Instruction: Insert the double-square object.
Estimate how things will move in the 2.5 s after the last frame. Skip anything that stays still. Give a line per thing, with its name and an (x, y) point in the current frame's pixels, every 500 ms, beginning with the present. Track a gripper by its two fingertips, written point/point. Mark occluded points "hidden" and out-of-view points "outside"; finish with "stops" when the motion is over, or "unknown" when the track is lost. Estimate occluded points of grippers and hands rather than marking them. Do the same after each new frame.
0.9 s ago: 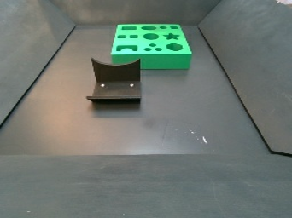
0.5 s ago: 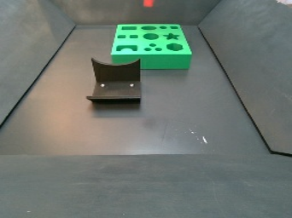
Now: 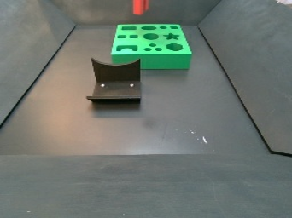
red double-square peg: (140, 2) (133, 4) (132, 5) (127, 8) (123, 15) (128, 18)
robot gripper: outside outside outside outside (121, 2)/(122, 0) (126, 7)/(127, 5)

